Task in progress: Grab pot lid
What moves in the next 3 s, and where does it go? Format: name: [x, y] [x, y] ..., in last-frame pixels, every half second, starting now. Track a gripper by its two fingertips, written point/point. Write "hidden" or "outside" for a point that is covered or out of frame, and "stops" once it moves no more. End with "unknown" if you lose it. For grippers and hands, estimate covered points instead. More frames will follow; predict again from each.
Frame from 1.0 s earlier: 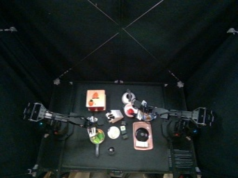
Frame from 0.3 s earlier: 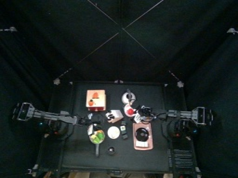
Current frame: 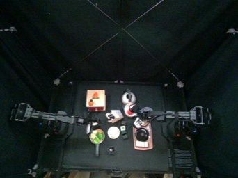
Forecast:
robot's left gripper: [103, 122]/[102, 129] [99, 120]/[99, 127] stops
robot's right gripper: [133, 126]/[138, 120] [136, 134]/[142, 129] [138, 135]/[145, 131] stops

